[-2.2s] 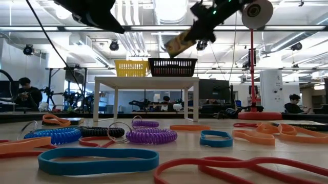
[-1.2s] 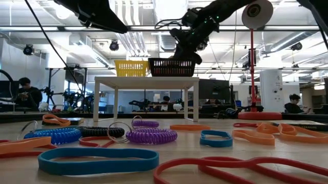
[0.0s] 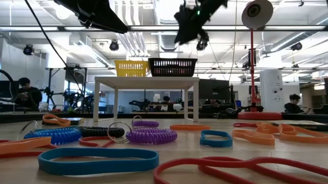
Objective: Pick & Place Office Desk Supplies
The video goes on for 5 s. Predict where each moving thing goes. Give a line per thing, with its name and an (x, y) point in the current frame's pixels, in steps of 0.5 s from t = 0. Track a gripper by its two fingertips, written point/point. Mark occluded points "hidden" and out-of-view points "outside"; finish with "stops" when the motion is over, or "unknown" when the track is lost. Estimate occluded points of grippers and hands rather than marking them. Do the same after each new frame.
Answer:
red rubber band: (247, 125) (247, 125) (247, 125) (247, 125) (247, 125) (247, 125) (247, 125) (247, 125) (246, 123) (223, 101) (174, 34)
robot's left gripper: (125, 31)/(128, 30) (126, 30)/(127, 28) (126, 32)/(127, 30) (126, 32)/(127, 29) (126, 32)/(128, 29) (126, 32)/(128, 29) (124, 36)/(125, 33) (122, 44)/(123, 41) stops
robot's right gripper: (174, 42)/(178, 43) (190, 30)/(191, 33) (244, 97)/(243, 98) (245, 118)/(245, 116) (253, 128)/(252, 128) (224, 103)/(224, 103) (227, 88)/(227, 88) (243, 117)/(241, 116) (246, 131)/(244, 129) (212, 98)/(211, 98) (162, 16)/(162, 16)

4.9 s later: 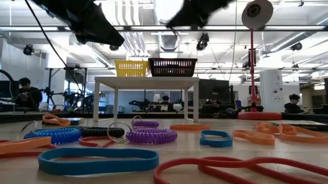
red rubber band: (173, 33) (177, 41) hidden hidden hidden hidden hidden hidden hidden hidden hidden
purple coil keychain: (145, 123) (145, 123) (145, 123) (145, 123) (145, 123) (145, 123) (145, 123) (144, 123) (141, 109) (129, 51) (128, 50)
robot's left gripper: (122, 44)/(124, 41) (122, 44)/(124, 41) (122, 44)/(124, 41) (122, 44)/(124, 41) (122, 44)/(123, 41) (120, 61)/(118, 59) (145, 108)/(142, 109) (140, 123)/(138, 124) (134, 118)/(134, 118) (127, 29)/(127, 29) (128, 53)/(128, 53)
robot's right gripper: (165, 26)/(165, 26) (167, 22)/(167, 22) (172, 48)/(173, 48) (171, 33)/(175, 37) (180, 35)/(182, 39) (188, 34)/(189, 42) (179, 39)/(181, 45) (169, 48)/(171, 53) stops

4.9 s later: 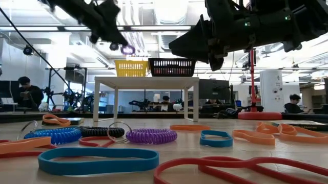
orange rubber band: (190, 128) (190, 128) (190, 128) (190, 128) (190, 128) (193, 127) (172, 73) hidden hidden hidden hidden
yellow crayon box: (300, 125) (300, 125) (300, 125) (300, 125) (300, 125) (300, 125) (300, 125) (300, 125) (300, 125) (300, 125) (272, 126)
robot's left gripper: (127, 46)/(127, 46) (131, 66)/(132, 65) (126, 54)/(129, 52) (125, 31)/(123, 25) (113, 44)/(108, 39) (116, 44)/(113, 40) (117, 45)/(114, 40) (117, 46)/(114, 42) stops
robot's right gripper: (169, 48)/(171, 52) (169, 48)/(171, 53) (169, 49)/(171, 53) (169, 55)/(171, 60) (190, 105)/(189, 106) (197, 135)/(196, 133) (170, 66)/(170, 66) (162, 26)/(162, 26) (175, 55)/(176, 55) (186, 33)/(188, 34) (242, 69)/(243, 70)

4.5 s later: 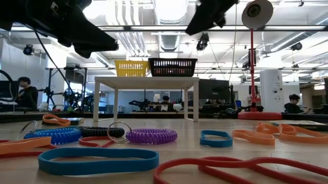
yellow crayon box: (300, 125) (272, 126) (245, 126) (218, 127) (186, 126) (167, 126) stops
orange rubber band: (253, 136) (252, 136) (251, 136) (250, 136) (248, 136) stops
robot's left gripper: (117, 47)/(114, 42) (117, 47)/(114, 42) (118, 47)/(115, 42) (120, 44)/(117, 38) (117, 51)/(115, 45) (120, 89)/(119, 89) (130, 113)/(130, 112) (136, 128)/(139, 125) (141, 127)/(141, 127) (144, 85)/(144, 85) (137, 91)/(138, 90)
robot's right gripper: (186, 33)/(188, 34) (242, 69)/(243, 70) (280, 121)/(280, 121) (202, 125)/(202, 125) (162, 97)/(162, 97) (194, 99)/(196, 100) (183, 112)/(189, 118) (180, 113)/(185, 119) (178, 111)/(183, 116) stops

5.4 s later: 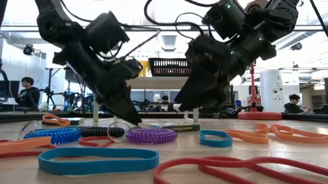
yellow crayon box: (168, 127) (166, 117) (163, 108) (162, 102) (161, 98) (159, 91) (152, 72) (151, 67) (154, 40) (151, 45) (146, 61)
robot's left gripper: (138, 126)/(140, 125) (140, 126)/(140, 126) (143, 86)/(143, 86) (144, 78)/(144, 78) (145, 77)/(145, 77) (138, 64)/(137, 59) (126, 56)/(122, 47) (138, 58)/(134, 46) (140, 61)/(136, 46) (152, 49)/(151, 45) (129, 89)/(128, 88)
robot's right gripper: (175, 102)/(179, 109) (176, 89)/(179, 98) (187, 103)/(190, 109) (181, 88)/(182, 93) (160, 101)/(160, 106) (160, 77)/(160, 78) (155, 62)/(156, 64) (152, 56)/(153, 58) (159, 27)/(159, 29) (157, 21)/(158, 23) (183, 50)/(185, 55)

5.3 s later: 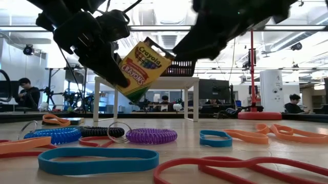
yellow crayon box: (143, 71) (142, 73) (156, 66) (187, 42) (184, 18) (169, 50) (167, 63) hidden hidden hidden hidden
robot's left gripper: (127, 87)/(126, 86) (124, 90)/(123, 89) (127, 84)/(125, 82) (131, 71)/(129, 67) (145, 67)/(144, 64) stops
robot's right gripper: (171, 54)/(173, 61) (142, 52)/(145, 58) (160, 74)/(160, 75) (200, 28)/(200, 28) (187, 15)/(187, 16) (171, 49)/(171, 49) (165, 59)/(165, 60) (165, 59)/(170, 63) (186, 60)/(191, 62) (190, 72)/(193, 72) (190, 68)/(191, 69)

